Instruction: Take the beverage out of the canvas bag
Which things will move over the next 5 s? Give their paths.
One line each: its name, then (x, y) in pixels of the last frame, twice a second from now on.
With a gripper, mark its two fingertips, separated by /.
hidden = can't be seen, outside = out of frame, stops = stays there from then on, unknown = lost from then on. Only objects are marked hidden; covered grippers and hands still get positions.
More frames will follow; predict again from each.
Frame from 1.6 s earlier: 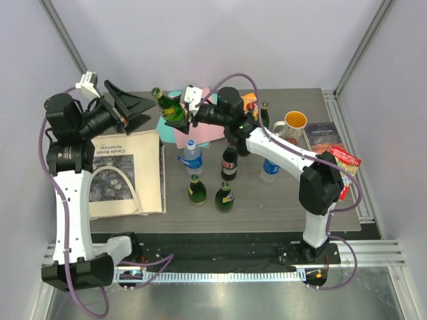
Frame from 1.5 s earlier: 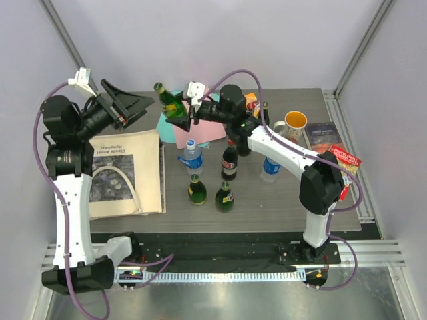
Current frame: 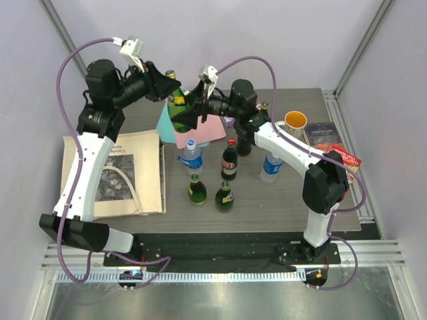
green glass bottle: (179, 108) (184, 108) (188, 109) (184, 116) (204, 135) (237, 161) (254, 178) (262, 189) (267, 192) (264, 196) (264, 198)
robot's left gripper: (176, 81)/(180, 82) (174, 79)/(179, 81) (177, 79)/(182, 81) (175, 87)/(180, 88) (195, 100)/(199, 103) (250, 137)/(253, 142) (269, 154)/(272, 160) (276, 176)/(278, 182) (281, 180)/(284, 186) (275, 185)/(278, 191) (277, 186)/(280, 193)
robot's right gripper: (171, 118)/(176, 103) (174, 117)/(178, 101) (186, 117)/(190, 98) (195, 107)/(199, 86) (245, 65)/(259, 52) (281, 65)/(299, 59) (281, 81)/(299, 75) (278, 93)/(295, 86) (277, 99)/(293, 92) (276, 101)/(292, 94) (275, 103)/(291, 97)

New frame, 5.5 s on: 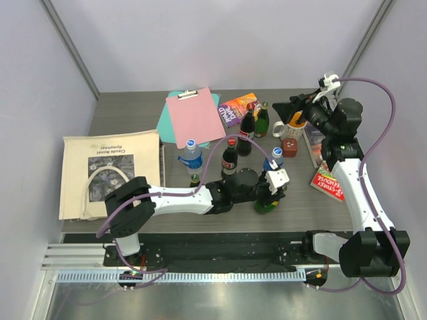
cream canvas bag: (112, 175) (112, 175) (112, 175) (112, 175) (112, 175) (112, 175) (112, 175) (112, 174) (109, 173) (104, 164) (98, 152)
robot's left gripper: (282, 188)/(285, 194) (278, 185)/(283, 196) (273, 172)/(282, 193) (212, 122)/(238, 142) (124, 95)/(158, 93) (101, 126)/(133, 117) (93, 145)/(123, 134) (94, 148)/(123, 137) (95, 150)/(124, 138) (88, 147)/(117, 133) (75, 139)/(103, 123)
robot's right gripper: (275, 104)/(291, 97) (274, 104)/(290, 98) (274, 105)/(289, 98) (258, 107)/(271, 93) (201, 161)/(198, 137) (176, 215)/(163, 198) (169, 208)/(158, 194) (164, 210)/(155, 197) (155, 202)/(154, 201) (136, 175)/(136, 174) (136, 128)/(137, 127)

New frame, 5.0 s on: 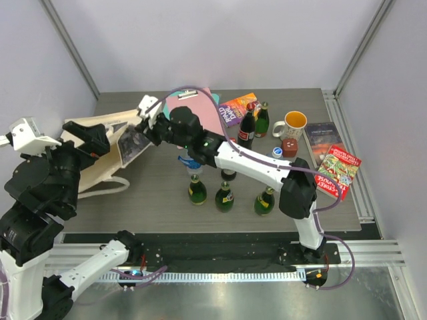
cream canvas bag: (98, 152) (105, 139) (111, 127) (113, 121) stops
robot's left gripper: (75, 139)/(103, 123) (81, 136)/(108, 120) (99, 137)/(127, 124) (113, 143)/(141, 131) (113, 147)/(137, 132) (115, 142)/(128, 119) (114, 136)/(116, 129) (110, 114)/(111, 113) (110, 117)/(117, 103) (105, 117)/(118, 96) (106, 106)/(123, 88)
robot's right gripper: (136, 128)/(137, 127) (146, 115)/(147, 114) (165, 104)/(166, 104) (169, 102)/(169, 101) (170, 99)/(172, 99) (170, 100)/(171, 99) (169, 101)/(172, 100) (169, 104)/(180, 95) (183, 104)/(192, 89) (194, 103)/(204, 88) (261, 67)/(284, 62)

